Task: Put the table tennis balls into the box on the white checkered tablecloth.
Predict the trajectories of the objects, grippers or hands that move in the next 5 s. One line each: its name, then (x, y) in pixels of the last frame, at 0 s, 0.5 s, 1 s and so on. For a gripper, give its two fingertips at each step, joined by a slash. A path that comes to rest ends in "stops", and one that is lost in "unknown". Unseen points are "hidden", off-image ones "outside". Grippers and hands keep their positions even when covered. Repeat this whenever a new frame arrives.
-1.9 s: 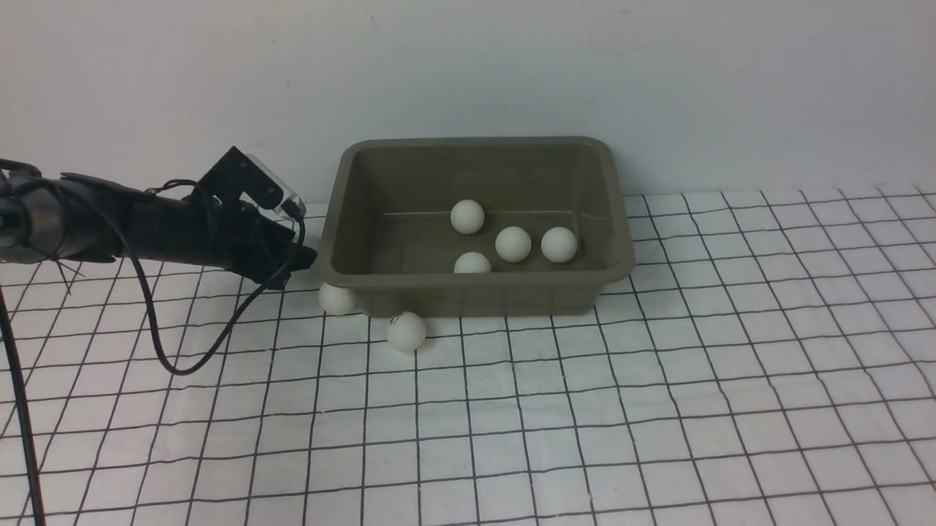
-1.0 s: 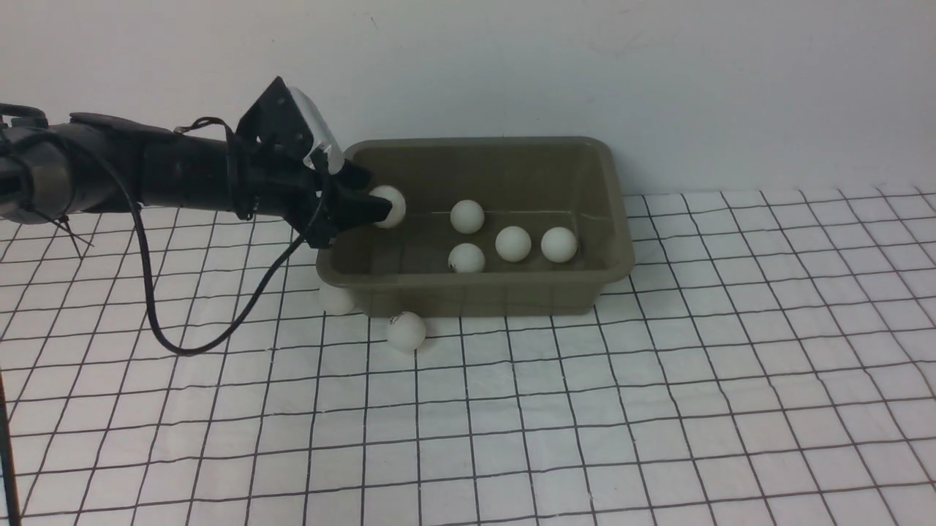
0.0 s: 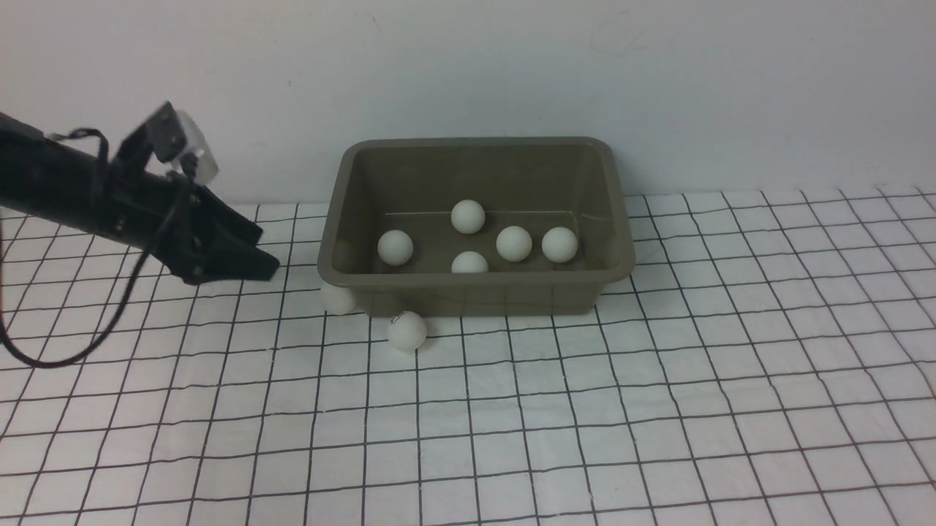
white table tennis ball: (338, 297) (338, 297) (337, 285) (334, 225) (359, 228) (399, 286) (443, 285) (441, 285) (439, 285) hidden hidden
white table tennis ball with logo: (407, 332) (407, 332) (407, 332) (407, 332) (407, 332) (407, 332) (407, 332) hidden hidden (409, 332) (425, 326)
robot's left gripper: (291, 278)/(300, 304) (313, 274)/(327, 302) (326, 291)/(337, 309) (341, 196)/(350, 218) (363, 200)/(387, 234) (273, 204)/(308, 218) (298, 342)/(338, 355) (389, 307)/(434, 325) (399, 363)/(444, 377) (415, 346)/(454, 359) (453, 305)/(453, 305)

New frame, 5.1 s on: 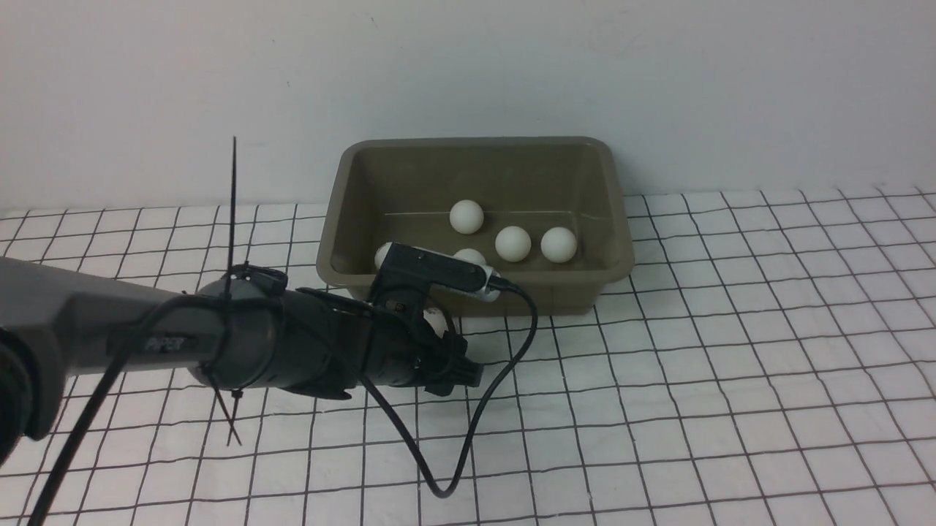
robot's left gripper: (479, 288)/(479, 288) (470, 284)/(470, 284) (416, 289)/(416, 289) (583, 425)/(583, 426) (431, 426)/(431, 426) (409, 315)/(441, 326) (404, 318)/(450, 326) (414, 317)/(461, 327) (409, 306)/(457, 317) (416, 334)/(462, 344) (420, 328)/(461, 333)

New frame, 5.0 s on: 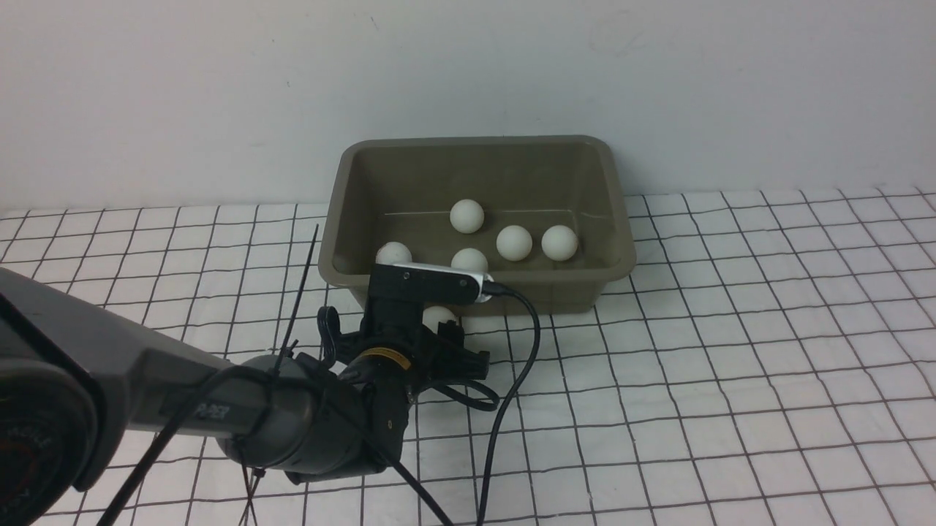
robot's left gripper: (420, 328)/(461, 333) (439, 323)/(439, 323) (420, 270)/(420, 270) (414, 268)/(414, 268) (406, 350)/(429, 360) (424, 368)/(474, 387) (428, 329)/(479, 344) (432, 322)/(483, 335) (455, 322)/(463, 324) (448, 342)/(486, 354) (448, 341)/(496, 353)

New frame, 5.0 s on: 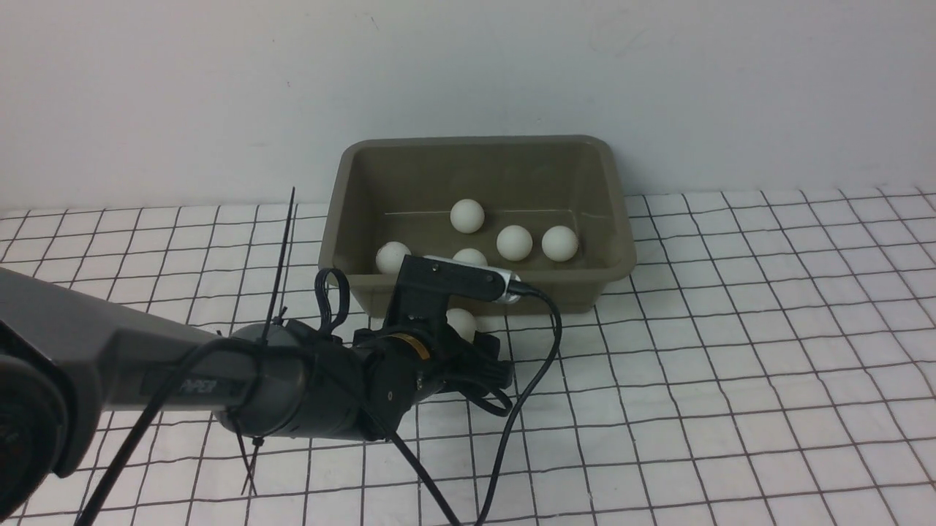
white table tennis ball with logo: (456, 326) (461, 312) (550, 307) (673, 389) (775, 441) (834, 462) (851, 468) (859, 471) (858, 472) hidden (554, 206)
robot's left gripper: (448, 341)/(496, 353) (485, 342)/(485, 342) (513, 301)/(513, 301) (503, 272)/(519, 279) (301, 105)/(367, 131) (297, 129)/(361, 157) (297, 148)/(360, 180) (298, 151)/(360, 182) (298, 151)/(360, 182) (300, 161)/(362, 193) (300, 161)/(362, 193)
robot's right gripper: outside outside outside outside outside (927, 457)/outside (885, 472)/outside (834, 474)/(890, 475) (831, 465)/(871, 465) (660, 204)/(691, 201) (545, 212)/(568, 207)

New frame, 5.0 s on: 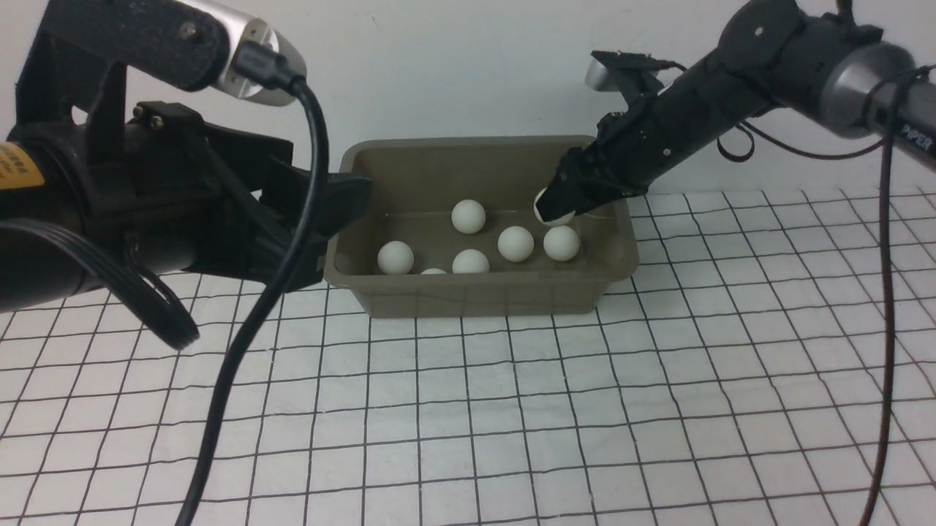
white table tennis ball with logo: (554, 206) (525, 254) (515, 247) stops
robot's left gripper: (300, 161)/(362, 193) (297, 164)/(358, 198) (260, 268)/(316, 290) (124, 256)/(173, 273) (177, 189)/(224, 202) (179, 185)/(226, 200) (184, 189)/(230, 203) (187, 182)/(234, 195) (189, 177)/(236, 190) (195, 161)/(242, 175) (194, 161)/(241, 174)
robot's right gripper: (545, 212)/(568, 207) outside outside outside outside outside outside outside outside outside outside

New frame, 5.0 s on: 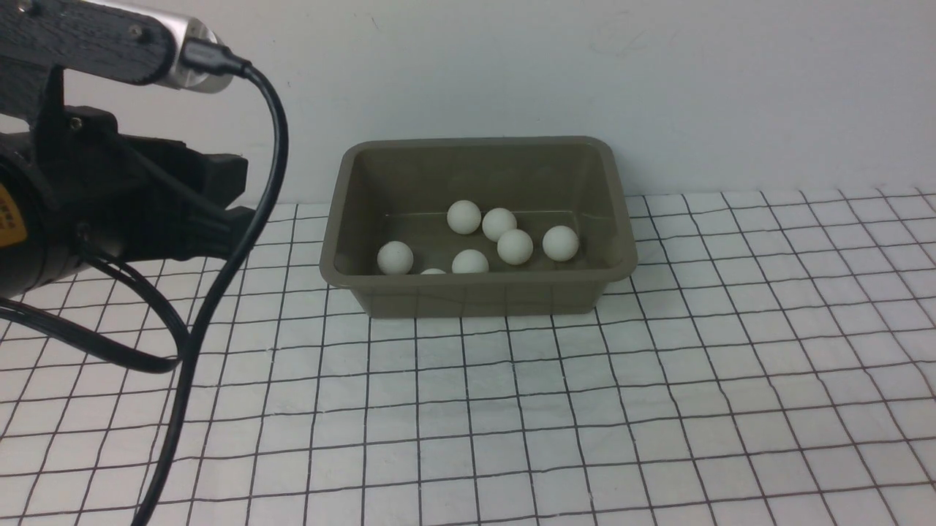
robot's left gripper: (194, 161)/(241, 174) (164, 181)/(212, 195) outside/(39, 358) outside/(23, 484) outside outside outside outside outside stops

